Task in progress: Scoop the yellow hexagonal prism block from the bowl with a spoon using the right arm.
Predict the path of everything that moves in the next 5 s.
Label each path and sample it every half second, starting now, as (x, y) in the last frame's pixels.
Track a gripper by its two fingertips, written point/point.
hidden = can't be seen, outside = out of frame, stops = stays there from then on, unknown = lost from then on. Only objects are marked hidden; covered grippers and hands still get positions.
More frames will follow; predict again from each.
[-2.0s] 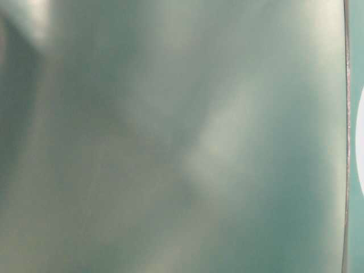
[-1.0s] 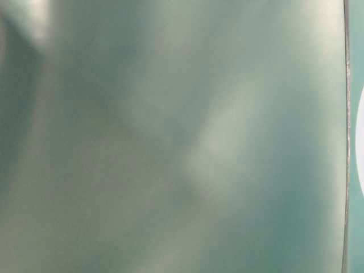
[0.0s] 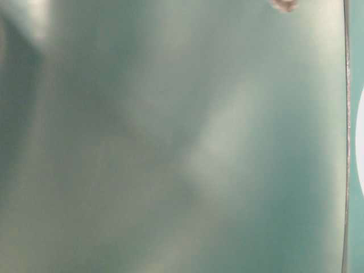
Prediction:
red and white spoon: hidden hidden hidden hidden hidden hidden hidden hidden (360, 19) (315, 27) (359, 28)

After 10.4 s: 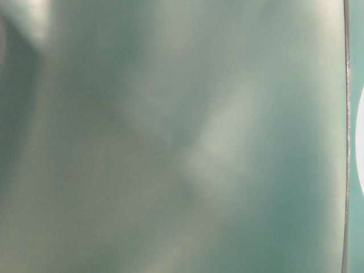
red and white spoon: hidden (312, 42) (317, 49) (330, 64) (340, 67) (347, 61) (345, 68) (342, 78) (338, 89) (347, 114) (352, 136)
black robot gripper: outside outside (289, 25)/(292, 17) (300, 44)/(303, 37) (317, 57)/(319, 50) (333, 56)/(335, 51) (344, 66)/(345, 62) (353, 79)/(354, 76) (363, 93)/(363, 90) (357, 114)/(358, 110) (349, 132)/(351, 128)

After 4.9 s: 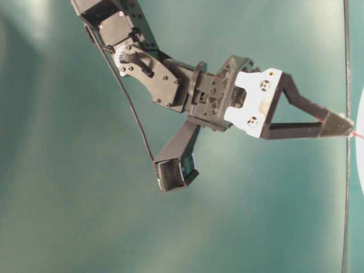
red and white spoon: (354, 134) (347, 144) (344, 146) (342, 147) (335, 153) (326, 142) (316, 117) hidden hidden hidden hidden
black robot gripper: (351, 130)/(353, 126) (340, 140)/(342, 136) (338, 144)/(340, 140) (328, 139)/(330, 135) (309, 123)/(312, 119) (301, 112)/(304, 108) (291, 80)/(294, 74) outside outside outside outside

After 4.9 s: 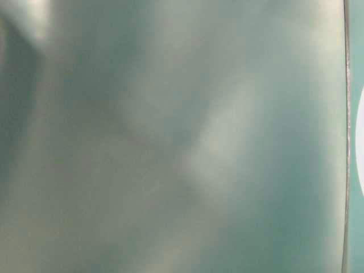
black robot gripper: outside outside (298, 90)/(307, 75) (305, 219)/(311, 211) (309, 272)/(315, 271) outside outside outside outside outside outside

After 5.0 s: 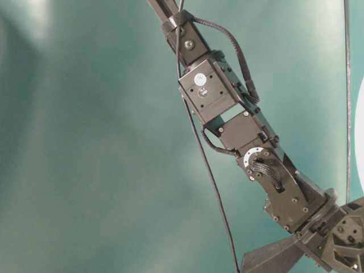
yellow hexagonal block: hidden hidden hidden (326, 236) (336, 170) (347, 141) hidden hidden hidden hidden hidden
black robot gripper: outside outside outside (319, 251)/(324, 244) (330, 184)/(334, 177) (343, 150)/(348, 144) (341, 120)/(348, 112) (317, 48)/(327, 34) outside outside outside

